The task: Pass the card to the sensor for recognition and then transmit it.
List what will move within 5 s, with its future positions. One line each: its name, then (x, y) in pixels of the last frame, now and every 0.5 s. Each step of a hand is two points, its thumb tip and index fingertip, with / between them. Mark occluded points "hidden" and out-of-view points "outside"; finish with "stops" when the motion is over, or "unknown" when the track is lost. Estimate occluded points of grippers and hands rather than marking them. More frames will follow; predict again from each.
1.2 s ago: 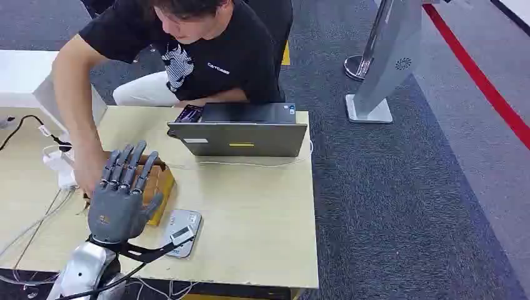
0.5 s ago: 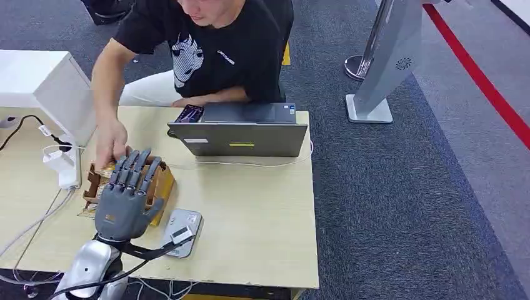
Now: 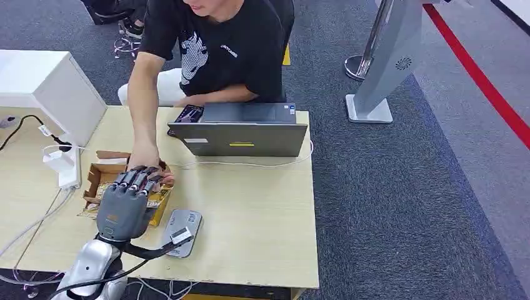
yellow printed card: (156, 191) hidden hidden hidden (171, 198) (150, 179) (130, 156) (117, 129) (102, 129) stops
yellow printed card: hidden hidden (109, 191) (103, 181) (93, 164) hidden hidden (117, 134) (101, 131) stops
left robot hand: (156, 207)/(158, 177) (168, 222)/(169, 201) (180, 236)/(179, 225) (177, 223)/(174, 215) (173, 192)/(165, 191) (151, 173)/(143, 172) (137, 164)/(128, 154) (157, 200)/(142, 152) (160, 230)/(156, 181) (151, 232)/(147, 184) (142, 234)/(138, 186)
human hand on the left: (171, 179)/(156, 190) (144, 181)/(129, 194) (117, 184)/(103, 197) (108, 171)/(94, 184) (91, 152)/(84, 162) (122, 150)/(111, 161) (141, 143)/(129, 153) (115, 124)/(107, 128) (110, 134)/(94, 139) (107, 150)/(97, 158) (105, 166)/(101, 177)

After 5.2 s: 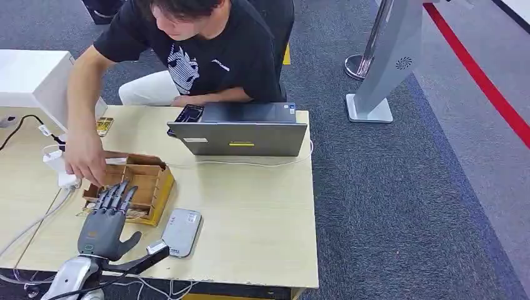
left robot hand: (138, 235)/(135, 187) (132, 220)/(128, 199) (126, 201)/(121, 198) (114, 184)/(103, 189) (90, 181)/(70, 199) (66, 178)/(36, 208) (52, 177)/(17, 214) outside outside outside outside
human hand on the left: (104, 172)/(102, 185) (107, 183)/(100, 192) (108, 187)/(98, 196) (107, 175)/(96, 184) (104, 152)/(93, 159) (101, 129)/(90, 133) (101, 117)/(89, 121) (106, 122)/(90, 129) (110, 125)/(92, 135) (109, 126)/(94, 134) (109, 126)/(96, 133)

